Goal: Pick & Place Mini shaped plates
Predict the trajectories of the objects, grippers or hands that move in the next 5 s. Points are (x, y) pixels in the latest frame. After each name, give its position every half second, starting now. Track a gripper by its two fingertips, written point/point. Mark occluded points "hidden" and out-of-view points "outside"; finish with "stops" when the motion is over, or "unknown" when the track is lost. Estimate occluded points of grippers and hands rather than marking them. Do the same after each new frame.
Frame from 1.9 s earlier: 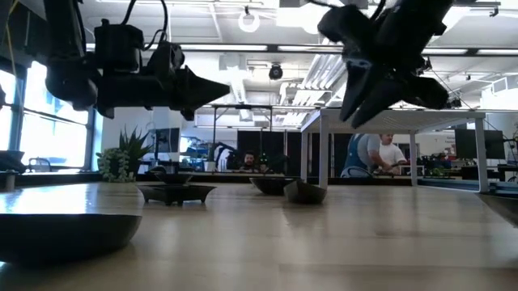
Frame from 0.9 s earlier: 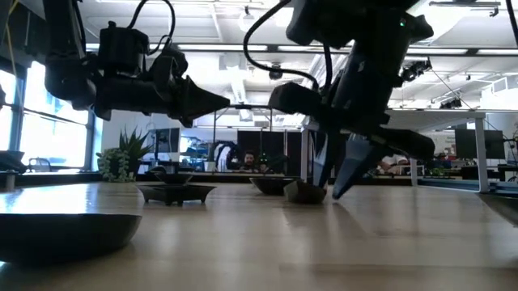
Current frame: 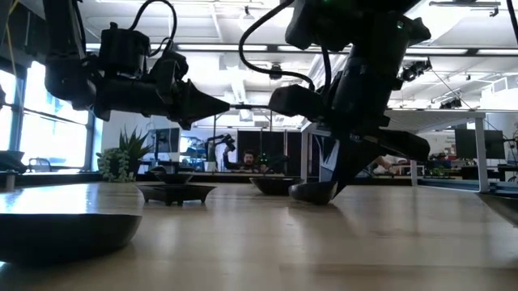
small black oval dish: (312, 192) (332, 154) (382, 78) (372, 87) (366, 103) (373, 109) stops
robot's right gripper: (326, 196)/(327, 197) (341, 159)/(341, 160) (386, 88)/(386, 88) (377, 91)/(377, 91) (371, 106)/(371, 106) (375, 111)/(375, 111) (372, 110)/(372, 110) stops

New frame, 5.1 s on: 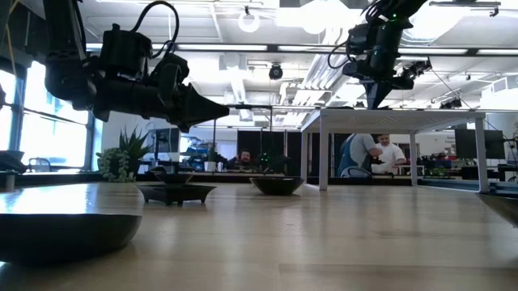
robot's left gripper: (228, 111)/(228, 111) (228, 111)/(228, 111) (228, 111)/(228, 111) (227, 117)/(227, 117) (225, 126)/(225, 126) (235, 133)/(235, 133) (243, 137)/(243, 137) (256, 127)/(256, 127) (237, 123)/(237, 123) stops
robot's right gripper: (371, 112)/(371, 112) (373, 112)/(373, 112) (373, 115)/(373, 115) (370, 102)/(370, 102) (346, 73)/(346, 73) (346, 50)/(346, 50) (346, 40)/(346, 40) (343, 47)/(343, 47) (311, 95)/(318, 106) (302, 168)/(315, 175) (299, 179)/(305, 181)

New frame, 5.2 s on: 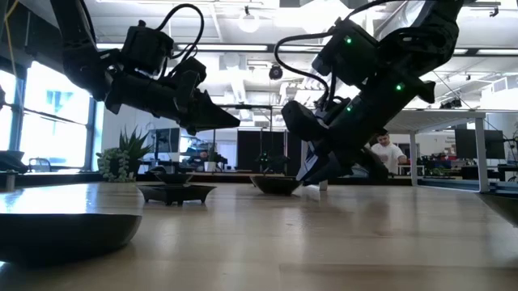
black flared bowl: (276, 186) (271, 169) (285, 112) (319, 60) (338, 97) (335, 105) stops
robot's left gripper: (238, 122)/(238, 122) (238, 122)/(238, 122) (236, 112)/(236, 112) (228, 105)/(228, 105) (228, 101)/(228, 101) (229, 100)/(229, 100) (229, 101)/(229, 101) (228, 107)/(228, 107) stops
robot's right gripper: (297, 181)/(301, 183) (295, 178)/(295, 178) (301, 111)/(301, 111) (332, 60)/(332, 60) (352, 94)/(352, 94) (346, 104)/(347, 105) (344, 103)/(348, 105) (334, 88)/(334, 88) (316, 41)/(316, 41) (277, 26)/(277, 26) (242, 29)/(242, 29)

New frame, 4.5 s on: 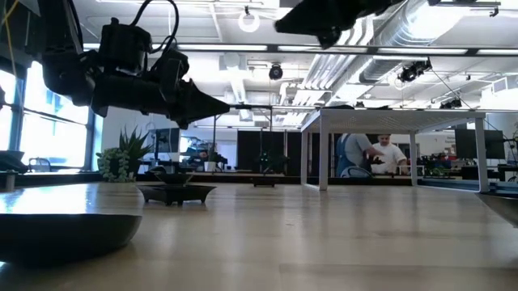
black footed square dish: (176, 194) (176, 194) (176, 194) (176, 194) (176, 194) (176, 194) (176, 194) (165, 183) (175, 194) (167, 190) (157, 188)
robot's left gripper: (228, 107)/(228, 107) (228, 107)/(228, 107) (227, 119)/(227, 119) (233, 128)/(233, 128) (227, 129)/(227, 129) (169, 143)/(173, 138) (156, 176)/(162, 172) (161, 192)/(163, 190) (172, 179)/(172, 179) (156, 186)/(162, 180) (153, 184)/(160, 178)
robot's right gripper: (277, 26)/(277, 26) (242, 29)/(242, 29) (243, 51)/(243, 51) (329, 54)/(329, 54) (352, 77)/(352, 77) stops

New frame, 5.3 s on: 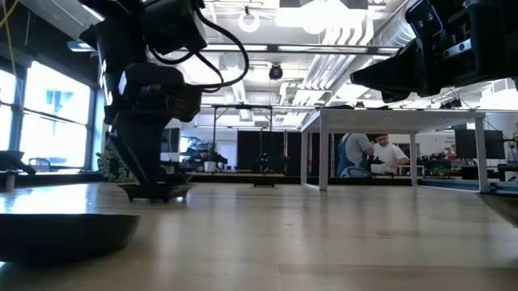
black footed square dish: (156, 192) (150, 192) (153, 192) (155, 192) (154, 193) (153, 193) (152, 193) (152, 193) (165, 189) (291, 141) (323, 182)
robot's left gripper: (148, 185)/(154, 179) (133, 167)/(139, 164) (130, 182)/(134, 180) (142, 180)/(145, 177) (149, 190)/(154, 187) (164, 178)/(165, 178) (178, 157)/(175, 153) (171, 184)/(164, 181) (165, 188)/(164, 187) (270, 139)/(271, 139) (303, 174)/(303, 174)

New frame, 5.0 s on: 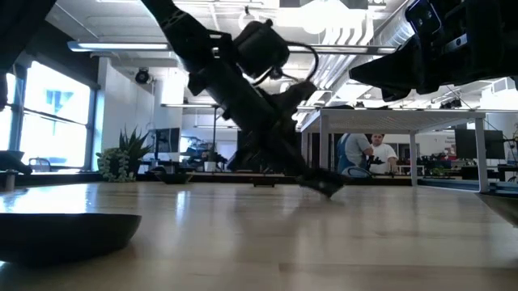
black footed square dish: (323, 182) (317, 192) (317, 192) (317, 192) (319, 192) (326, 192) (331, 193) stops
robot's left gripper: (303, 174)/(303, 174) (285, 184)/(294, 176) (268, 114)/(268, 113) (226, 99)/(226, 99) (225, 102)/(225, 102) stops
robot's right gripper: (350, 73)/(350, 73) (350, 74)/(350, 74) (327, 86)/(327, 86) (312, 119)/(318, 124) (289, 176)/(298, 178) (305, 193)/(311, 193) (314, 178)/(315, 178) (346, 72)/(346, 72) (324, 136)/(327, 141) (322, 161)/(324, 161) (337, 205)/(336, 199)

